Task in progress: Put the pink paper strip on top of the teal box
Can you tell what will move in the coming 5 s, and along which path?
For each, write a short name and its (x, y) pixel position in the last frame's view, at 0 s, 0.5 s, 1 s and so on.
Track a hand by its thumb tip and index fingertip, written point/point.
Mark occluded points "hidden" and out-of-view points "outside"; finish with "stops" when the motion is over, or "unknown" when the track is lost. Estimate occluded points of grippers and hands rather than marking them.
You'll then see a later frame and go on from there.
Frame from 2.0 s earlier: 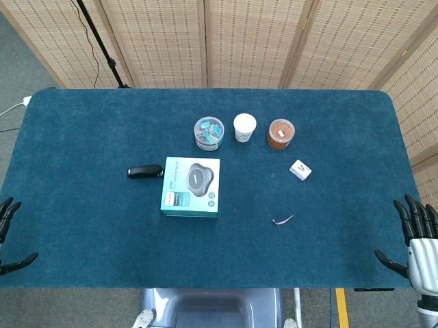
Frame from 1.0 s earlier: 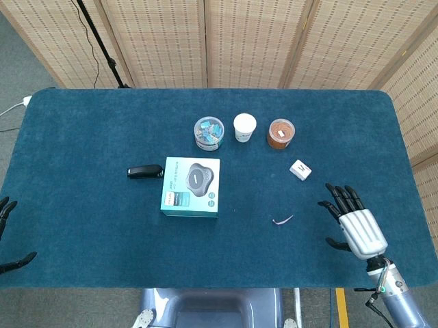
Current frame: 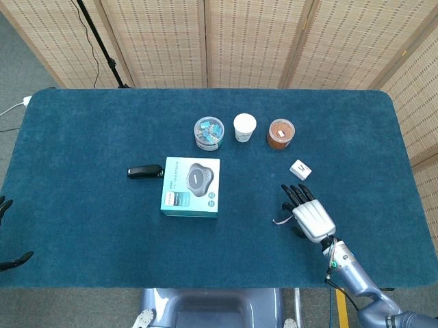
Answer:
pink paper strip: (283, 221) (283, 221) (283, 221) (284, 222) (284, 213) (267, 194) (227, 183) (208, 188) (198, 196) hidden (199, 195)
left robot hand: (33, 252)/(13, 200) (34, 252)/(13, 200) (35, 251)/(15, 200) (35, 252)/(15, 200) (35, 252)/(15, 201) (33, 253)/(12, 201) (32, 253)/(11, 201) (29, 253)/(8, 200) stops
right robot hand: (292, 228)/(283, 208) (289, 225)/(282, 210) (287, 221)/(283, 211) (287, 220)/(285, 212) (289, 213)/(286, 205) (276, 195)/(272, 188) (233, 183)/(229, 176) (211, 188)/(207, 182) (199, 196)/(195, 190) (198, 196)/(192, 190) (208, 191)/(195, 170)

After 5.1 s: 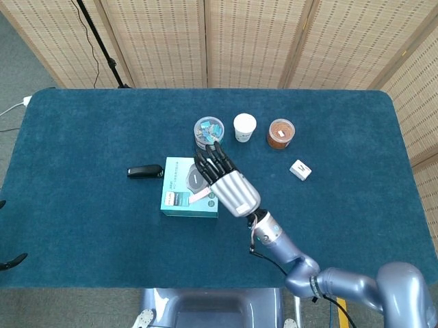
left robot hand: (27, 254)/(6, 201) (35, 252)/(14, 200) (51, 253)/(38, 199) (84, 248)/(87, 196) (115, 230)/(127, 184) (136, 231)/(151, 190) (164, 228)/(164, 196) (180, 223)/(173, 196) (191, 220)/(184, 194) (198, 219)/(190, 194) (200, 222)/(192, 197)
right robot hand: (210, 189)/(196, 165) (296, 194)/(284, 153) (343, 219)/(348, 172) (359, 227)/(371, 179) (362, 228)/(376, 179) (363, 228)/(376, 179) (363, 227)/(379, 178) (364, 226)/(380, 178) (365, 226)/(383, 177) stops

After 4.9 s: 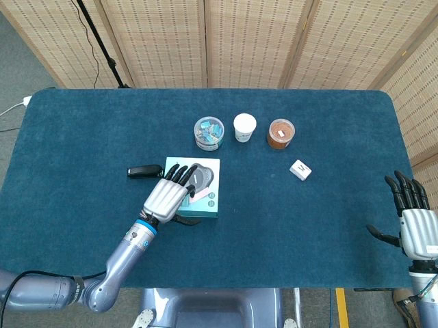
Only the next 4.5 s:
left robot hand: (201, 221)/(192, 197) (198, 225)/(190, 200) (194, 225)/(186, 200) (197, 228)/(190, 203) (194, 224)/(185, 200) (196, 228)/(189, 204) (194, 227)/(185, 202) (194, 228)/(185, 204) (196, 228)/(189, 203) (168, 210)/(166, 158)

